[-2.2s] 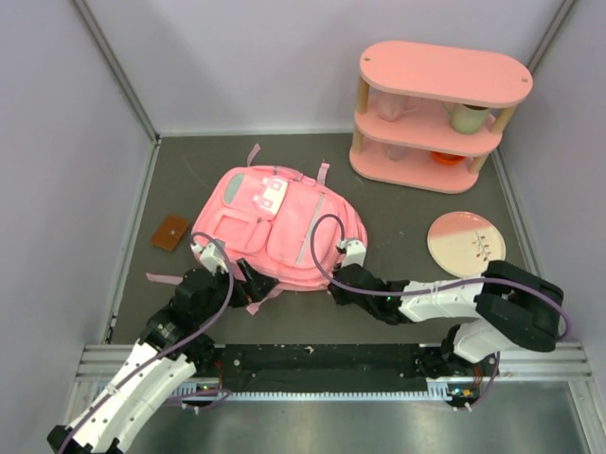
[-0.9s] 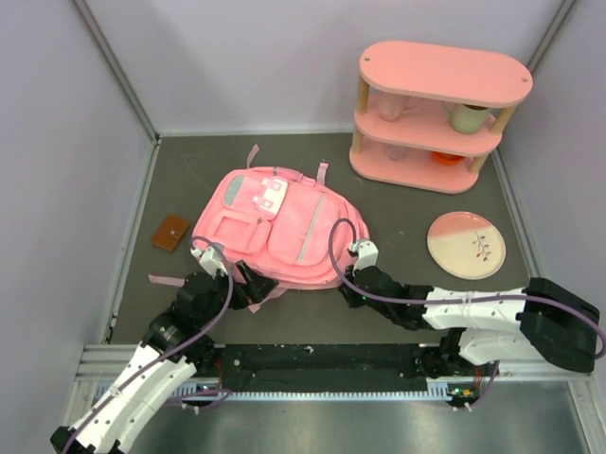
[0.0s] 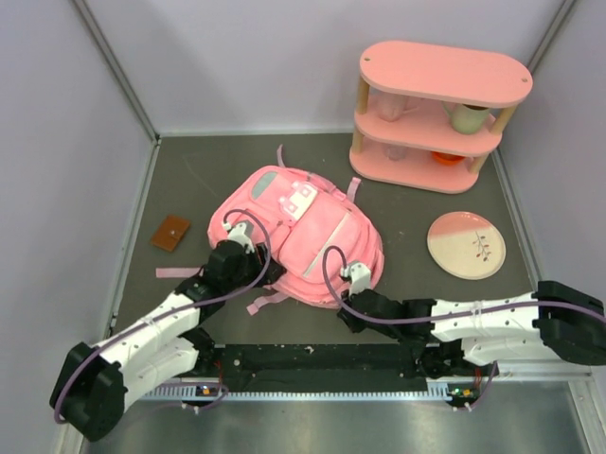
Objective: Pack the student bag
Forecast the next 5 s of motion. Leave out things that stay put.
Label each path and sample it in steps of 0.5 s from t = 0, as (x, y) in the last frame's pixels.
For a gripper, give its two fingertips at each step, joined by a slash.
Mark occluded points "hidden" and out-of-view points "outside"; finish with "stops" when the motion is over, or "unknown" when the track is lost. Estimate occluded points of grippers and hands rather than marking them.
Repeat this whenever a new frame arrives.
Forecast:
pink backpack: (297, 236) (320, 228) (323, 228) (322, 228) (322, 228) (321, 228) (311, 231) (302, 231) stops
robot's left gripper: (272, 270)/(284, 269) (276, 242)/(291, 241) (275, 245)/(276, 245) (260, 256)/(280, 252) (283, 296)/(303, 288) (306, 286)/(317, 281) (296, 278)/(296, 278) (273, 280)/(273, 280) (269, 272)/(279, 270) (264, 287)/(279, 282) (275, 299)/(290, 289)
robot's right gripper: (339, 313)/(339, 313) (327, 314)/(327, 314) (352, 307)/(352, 307) (348, 310)/(348, 310) (347, 309)/(347, 309) (350, 308)/(350, 308) (347, 311)/(347, 311) (332, 312)/(332, 312) (324, 315)/(324, 315) stops

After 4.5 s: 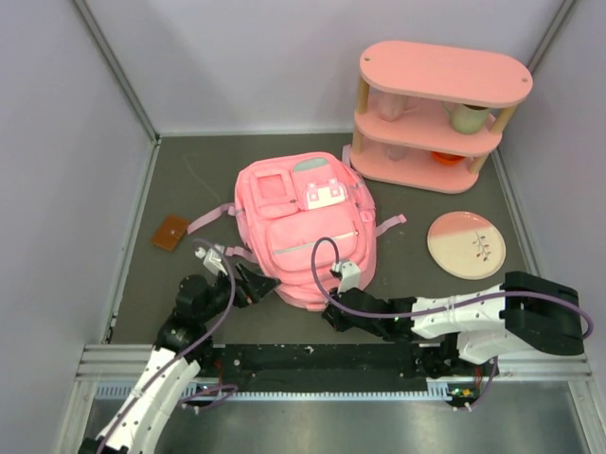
pink backpack: (306, 228) (306, 228) (306, 228) (302, 228) (286, 233) (285, 233) (286, 234) (296, 226) (305, 220) stops
robot's left gripper: (265, 286)/(279, 281) (276, 301)/(291, 291) (284, 296)/(300, 284) (287, 287)/(287, 287) (268, 292)/(268, 292) (271, 292)/(271, 292) (273, 294)/(273, 294) (267, 282)/(267, 282) (243, 268)/(264, 262) (244, 273)/(266, 267) (254, 283)/(272, 273)
robot's right gripper: (323, 313)/(323, 313) (323, 313)/(323, 313) (323, 313)/(323, 313) (324, 308)/(324, 308) (333, 297)/(333, 297) (339, 291)/(339, 291) (341, 297)/(341, 297) (329, 306)/(329, 306) (298, 306)/(298, 306) (336, 277)/(360, 274) (351, 251)/(370, 261)

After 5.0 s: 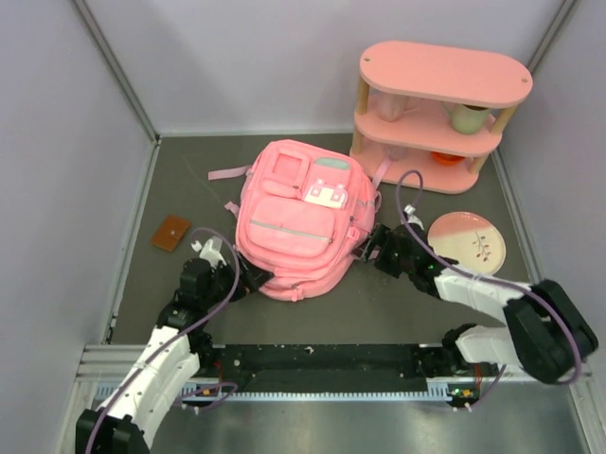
robot's left gripper: (254, 283)/(272, 274) (258, 281)/(275, 272) (257, 281)/(275, 273) (255, 282)/(273, 275) (256, 281)/(270, 276) (255, 280)/(271, 274) (255, 280)/(271, 273) (255, 280)/(271, 273) (256, 279)/(272, 270) (266, 272)/(266, 272) (266, 271)/(266, 271)
robot's right gripper: (354, 252)/(374, 262) (341, 250)/(344, 252) (339, 240)/(339, 240) (332, 273)/(340, 274) (301, 294)/(311, 291) (292, 292)/(300, 291) (291, 294)/(299, 293) (291, 293)/(294, 293) (296, 293)/(296, 293) (311, 284)/(311, 284) (308, 289)/(308, 289)

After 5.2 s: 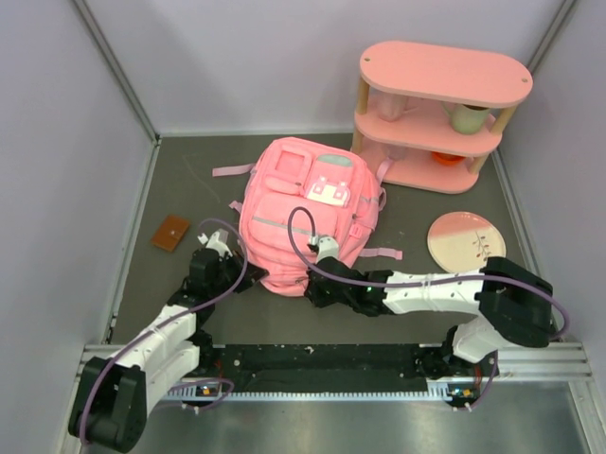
robot's left gripper: (266, 270)/(266, 270) (265, 269)/(266, 269) (265, 270)/(265, 270) (265, 271)/(265, 271) (263, 273)/(275, 269) (261, 272)/(278, 267) (269, 271)/(289, 272) (283, 294)/(299, 287) (290, 294)/(303, 280) (293, 283)/(293, 283) (282, 281)/(282, 281)
robot's right gripper: (306, 292)/(306, 292) (299, 292)/(302, 291) (298, 289)/(299, 289) (307, 285)/(307, 285) (322, 286)/(322, 286) (315, 297)/(315, 297) (320, 295)/(320, 295) (319, 296)/(319, 296) (318, 296)/(318, 296) (326, 295)/(326, 295) (353, 287)/(353, 287)

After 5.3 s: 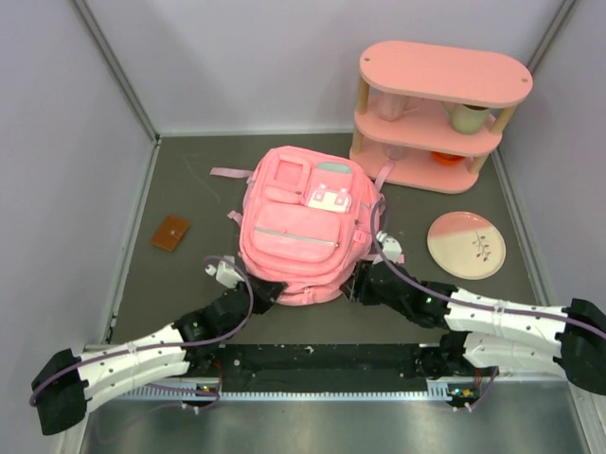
robot's left gripper: (283, 283)/(284, 282) (281, 286)/(291, 279) (280, 275)/(296, 268) (276, 282)/(293, 275) (276, 282)/(292, 275) (277, 282)/(291, 276) (276, 283)/(290, 277) (280, 280)/(280, 280) (285, 278)/(285, 278) (290, 280)/(290, 280) (290, 281)/(290, 281)
robot's right gripper: (342, 286)/(355, 286) (325, 274)/(326, 274) (326, 251)/(330, 252) (335, 288)/(349, 288) (305, 299)/(318, 296) (296, 295)/(303, 293) (297, 293)/(298, 293) (303, 296)/(303, 296) (313, 294)/(313, 294) (318, 293)/(318, 293) (318, 295)/(318, 295)

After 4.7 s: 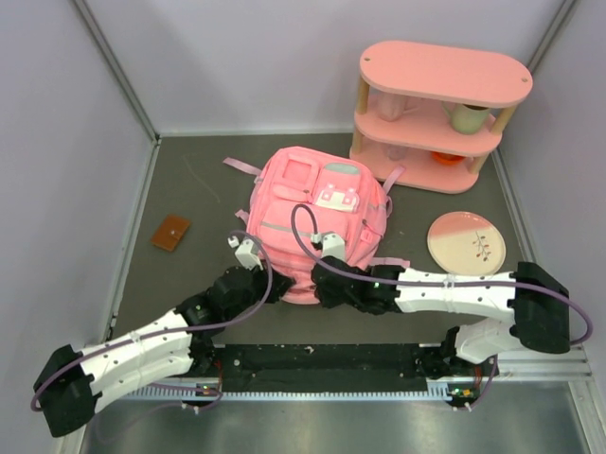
pink backpack: (317, 222) (316, 223) (313, 224) (312, 225) (311, 224) (311, 222) (308, 217) (303, 211) (302, 225) (305, 253) (304, 253)
robot's left gripper: (292, 279)/(292, 279) (288, 284)/(288, 284) (285, 284)/(285, 284) (280, 284)/(280, 284) (278, 283)/(290, 282) (277, 281)/(294, 280) (276, 280)/(299, 278) (273, 278)/(296, 277) (245, 274)/(271, 270) (247, 279)/(274, 275) (233, 273)/(263, 268)
robot's right gripper: (319, 293)/(319, 293) (317, 298)/(317, 298) (316, 293)/(316, 293) (366, 299)/(366, 299) (333, 285)/(344, 285) (322, 279)/(335, 278) (320, 262)/(333, 259) (293, 266)/(304, 263) (307, 300)/(312, 297) (320, 296)/(328, 290) (319, 270)/(341, 271)

